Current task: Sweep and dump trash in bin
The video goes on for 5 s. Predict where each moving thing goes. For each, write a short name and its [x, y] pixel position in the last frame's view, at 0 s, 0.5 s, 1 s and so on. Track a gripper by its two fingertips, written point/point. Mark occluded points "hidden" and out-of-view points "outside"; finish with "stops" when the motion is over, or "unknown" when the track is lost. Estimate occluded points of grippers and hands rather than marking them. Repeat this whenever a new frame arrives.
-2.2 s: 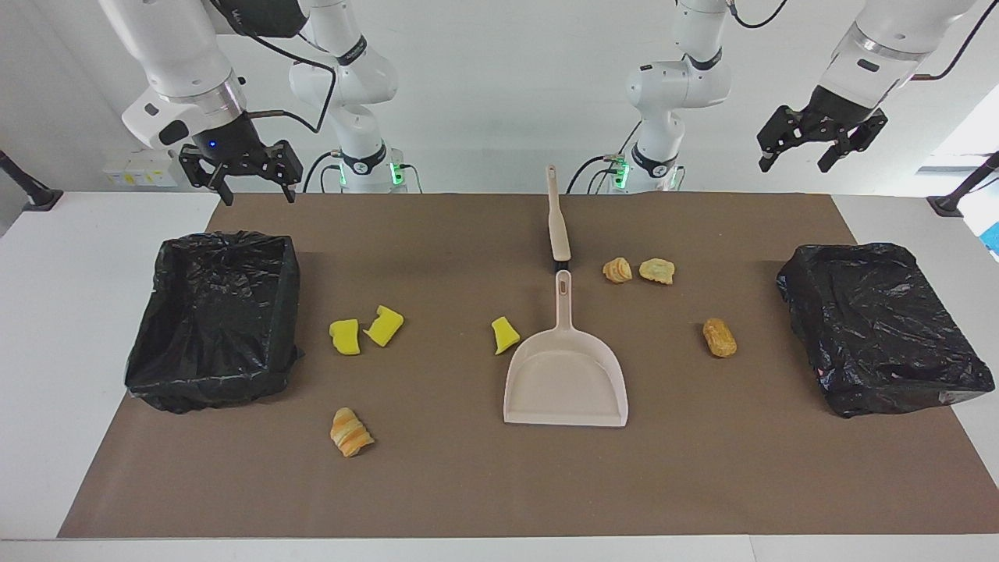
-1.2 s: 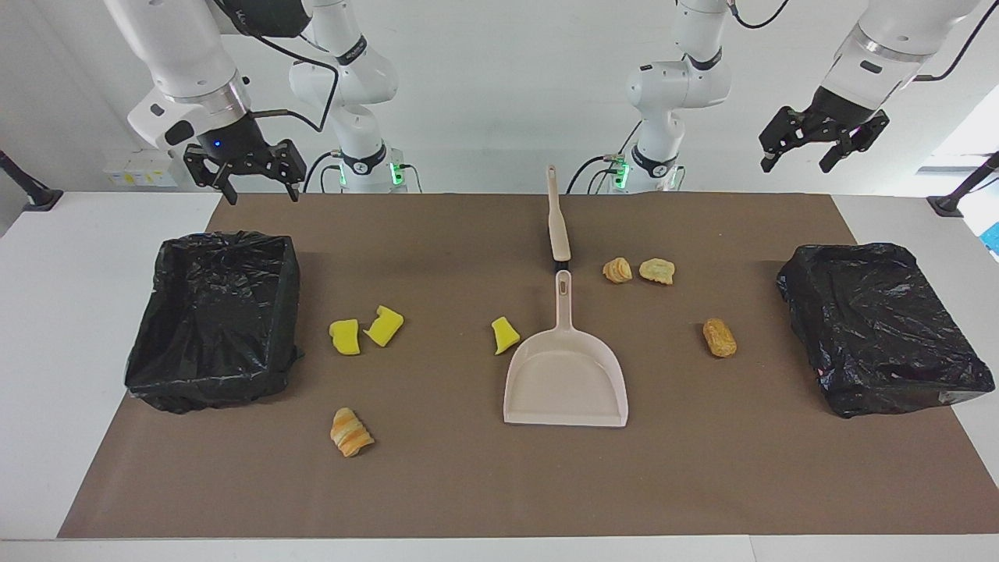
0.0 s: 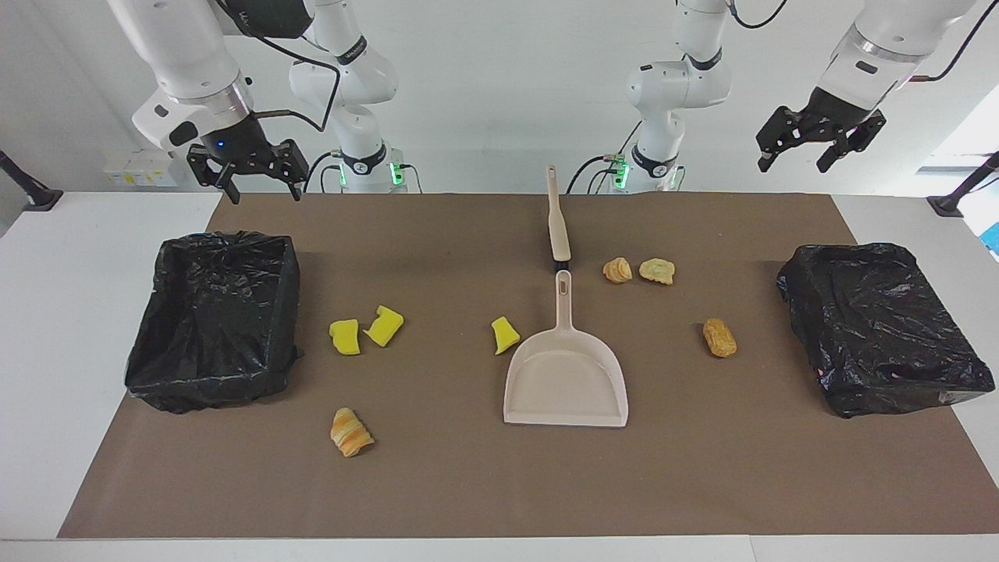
beige hand brush: [557, 222] [557, 222] [557, 222] [557, 222] [557, 222] [558, 222] [566, 228] [588, 239] [654, 267] [714, 287] [761, 303]
small golden croissant piece: [618, 270] [618, 270] [618, 270] [618, 270] [618, 270] [618, 270] [618, 270] [620, 270] [674, 283] [687, 289] [684, 292]
robot's left gripper: [765, 167]/[820, 167] [714, 163]/[768, 166] [621, 164]/[666, 168] [571, 177]/[611, 180] [538, 190]/[574, 191] [536, 197]/[565, 197] [551, 196]/[561, 196] [570, 205]/[580, 203] [636, 231]/[646, 229] [700, 241]/[712, 241] [757, 256]/[770, 257]
robot's right gripper: [239, 200]/[295, 197] [244, 200]/[300, 197] [247, 200]/[303, 197] [253, 199]/[308, 196] [258, 198]/[313, 194] [261, 203]/[315, 199] [287, 220]/[341, 215] [357, 258]/[409, 254] [432, 279]/[482, 275] [509, 287]/[557, 289] [553, 307]/[598, 308]

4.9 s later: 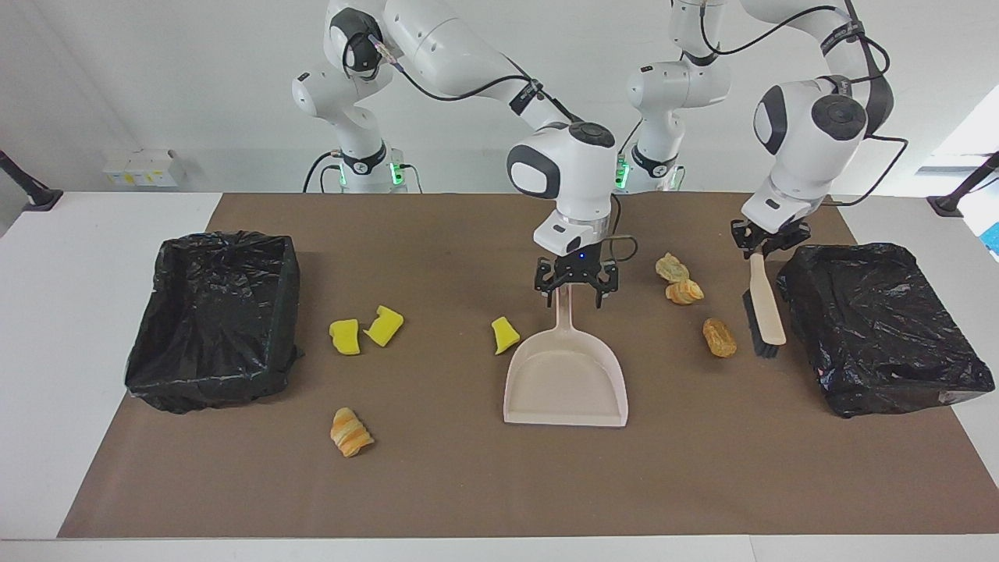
beige hand brush: [762, 301] [760, 312] [760, 317] [760, 317] [758, 313] [741, 310] [709, 307] [665, 297] [625, 284] [665, 261] [679, 250]
beige dustpan: [565, 365] [565, 365] [568, 367] [544, 362] [528, 343] [525, 312] [530, 290] [542, 296] [551, 297] [544, 293] [540, 291]
small golden croissant piece: [684, 292] [684, 292] [684, 292] [684, 292] [684, 292] [684, 292] [678, 290] [660, 281] [667, 270] stops
pale bread piece: [671, 269] [671, 269] [671, 269] [671, 269] [671, 269] [671, 269] [670, 269] [658, 270] [623, 273] stops
oblong brown nugget: [720, 337] [720, 337] [720, 337] [720, 337] [720, 337] [712, 336] [687, 332] [642, 322] [600, 312] [617, 322] [631, 329]
robot's left gripper: [750, 256]/[763, 256] [753, 266]/[765, 267] [755, 271]/[767, 273] [754, 273]/[766, 275] [745, 269]/[757, 269] [733, 268]/[744, 268] [706, 266]/[718, 267] [668, 258]/[680, 260] [626, 247]/[637, 250] [666, 206]/[678, 204] [673, 200]/[684, 196]
robot's right gripper: [551, 306]/[596, 307] [549, 310]/[589, 311] [559, 313]/[574, 313] [535, 304]/[550, 305] [495, 288]/[510, 285] [482, 258]/[493, 250] [478, 262]/[483, 250] [494, 278]/[497, 266] [501, 287]/[503, 275] [496, 292]/[495, 280] [489, 295]/[486, 284]

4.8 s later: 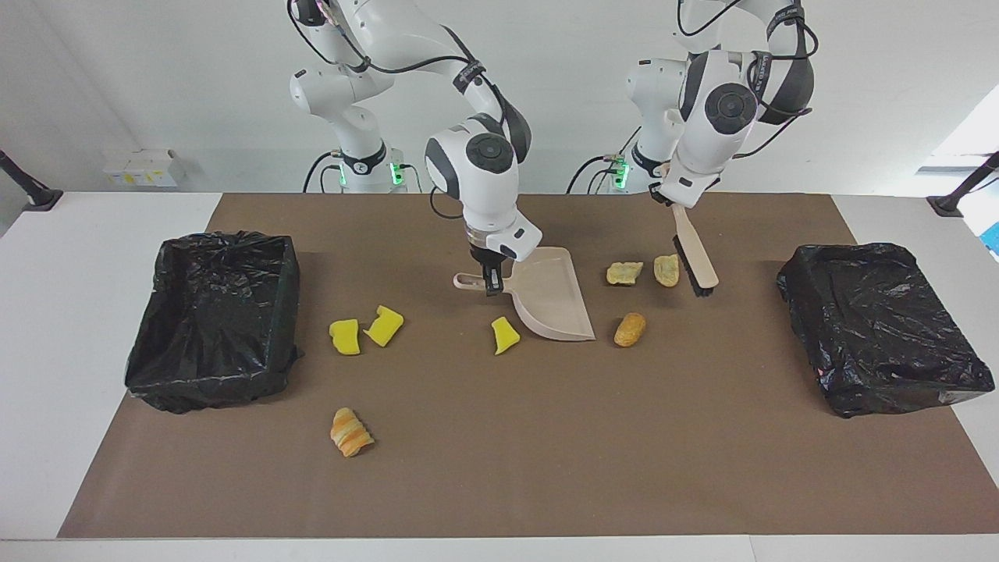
beige hand brush: [692, 247] [665, 254] [611, 261] [600, 268] [619, 289] [647, 310] [610, 293] [586, 274] [599, 259] [582, 228] [543, 209]
beige dustpan: [540, 292] [539, 291] [539, 290] [539, 290] [537, 290] [534, 289] [534, 289] [532, 293] [510, 295] [436, 293] [317, 298]
small golden croissant piece: [667, 270] [650, 275] [605, 281] [568, 289] [546, 293] [545, 293] [541, 292] [534, 292] [514, 293] [442, 293] [321, 300]
pale bread piece: [624, 273] [616, 272] [584, 272] [551, 275] [530, 276] [529, 276] [528, 275] [525, 275] [505, 275] [436, 271] [325, 275]
oblong brown nugget: [631, 329] [631, 329] [631, 329] [631, 329] [630, 329] [620, 325] [588, 313] [555, 307] [534, 309] [462, 309] [341, 318]
robot's left gripper: [669, 202]/[680, 199] [662, 214]/[672, 210] [589, 226]/[599, 224] [553, 233]/[563, 232] [612, 246]/[624, 246] [655, 273]/[667, 275] [602, 248]/[613, 251] [587, 234]/[597, 235] [594, 216]/[605, 216] [570, 188]/[580, 187] [527, 178]/[536, 177]
robot's right gripper: [491, 295]/[488, 283] [488, 295]/[486, 284] [488, 295]/[486, 283] [488, 295]/[486, 283] [485, 292]/[484, 280] [485, 289]/[484, 277] [484, 290]/[484, 279] [483, 293]/[482, 281] [468, 293]/[468, 281] [379, 291]/[381, 277] [248, 296]/[254, 282]

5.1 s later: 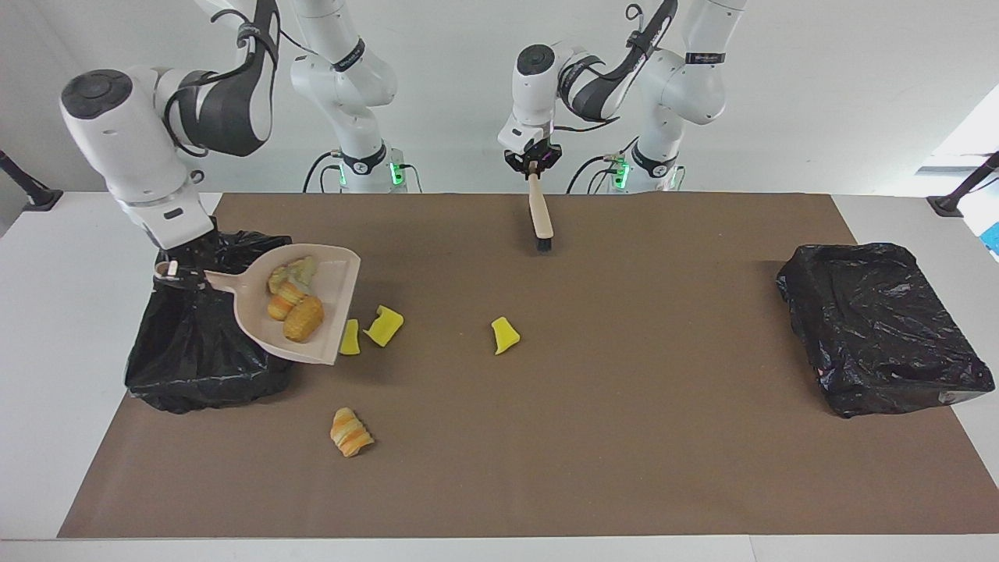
beige dustpan: [281, 298] [202, 288] [142, 278] [130, 278] [128, 269] [206, 297] [296, 325] [391, 348] [502, 355] [545, 391] [554, 389]
small golden croissant piece: [284, 300] [215, 292] [190, 293] [237, 315] [239, 315] hidden hidden [239, 315] stops
pale bread piece: [292, 275] [223, 266] [195, 265] [212, 297] [209, 297] hidden [209, 297] stops
oblong brown nugget: [303, 318] [232, 313] [212, 321] [248, 337] [250, 337] [250, 337] hidden [250, 337] stops
robot's left gripper: [526, 178]/[536, 177] [526, 180]/[535, 179] [514, 187]/[540, 184] [535, 208]/[575, 207] [635, 215]/[683, 215] [718, 185]/[774, 186] [732, 196]/[789, 199] [733, 188]/[790, 191] stops
robot's right gripper: [209, 291]/[216, 277] [111, 271]/[119, 257] [58, 254]/[65, 239] [44, 252]/[49, 236] [34, 236]/[40, 220] [127, 261]/[140, 248] [242, 270]/[257, 262] [369, 282]/[386, 280] [483, 290]/[498, 289] [524, 326]/[540, 325] [540, 334]/[555, 333]

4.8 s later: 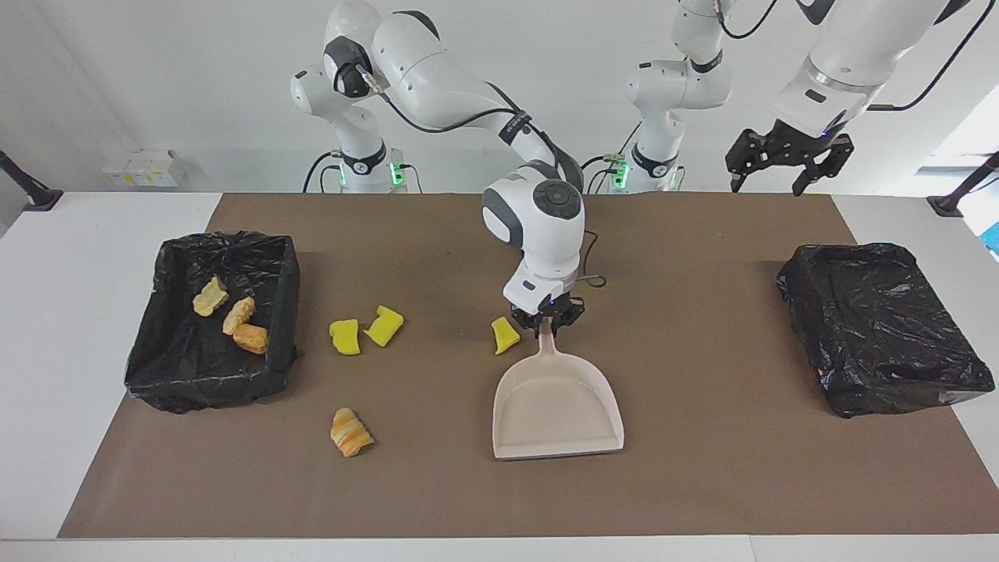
beige hand brush: [529, 209] [529, 209] [529, 209] [529, 209] [529, 209] [529, 209] [529, 209] [524, 210] [515, 216] [488, 229] [425, 261]
beige dustpan: [556, 397] [551, 373] [551, 373] [551, 373] [551, 373] [551, 373] [551, 373] [550, 377] [560, 372] [579, 344] [580, 325]
robot's left gripper: [738, 188]/[795, 191] [737, 188]/[794, 191] [738, 188]/[795, 191] [716, 209]/[773, 213] [597, 260]/[646, 265] [537, 303]/[581, 307] [530, 313]/[573, 317] [543, 319]/[559, 320] [573, 310]/[587, 314] [625, 294]/[636, 305] [633, 292]/[639, 304]
robot's right gripper: [537, 336]/[552, 335] [536, 315]/[555, 315] [518, 272]/[562, 274] [528, 212]/[569, 216] [517, 173]/[553, 177] [512, 172]/[546, 177] [515, 179]/[543, 183] [525, 186]/[537, 188] [523, 189]/[533, 191] [499, 199]/[509, 201] [437, 225]/[448, 228]

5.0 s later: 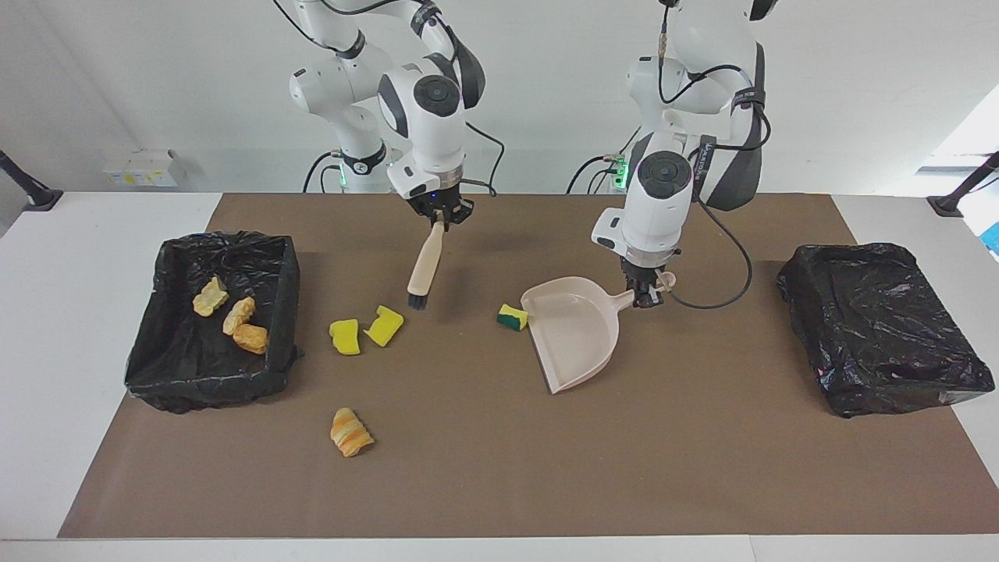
beige hand brush: [426, 261] [364, 287] [333, 309] [368, 314] [454, 298] [516, 298] [508, 294] [420, 305] [368, 341] [320, 378] [326, 410]
beige dustpan: [581, 325] [566, 322] stops
striped croissant piece: [351, 432] [351, 432] [351, 432] [351, 432] [351, 432] [351, 432] [351, 432] [351, 432] [355, 441] [360, 450] [369, 457]
yellow sponge piece: [345, 336] [345, 336] [349, 335] [381, 329] [466, 312] [533, 314] [531, 321] [436, 337] [388, 372] [345, 408] [347, 426]
yellow sponge piece: [384, 325] [384, 325] [384, 325] [404, 316] [477, 295] [545, 285] [552, 293] stops
yellow and green sponge piece: [512, 317] [498, 316] [490, 315] [490, 315] [501, 317] [554, 320] [575, 317] stops
robot's left gripper: [633, 292]/[639, 304] [611, 295]/[615, 306] stops
robot's right gripper: [439, 225]/[450, 227] [359, 254]/[371, 256] [319, 277]/[331, 277] [353, 280]/[364, 279] [438, 265]/[448, 264] [514, 262]/[525, 261] [513, 257]/[523, 256] [426, 261]/[438, 261] [329, 298]/[341, 297] [311, 335]/[324, 332] [309, 375]/[322, 372]

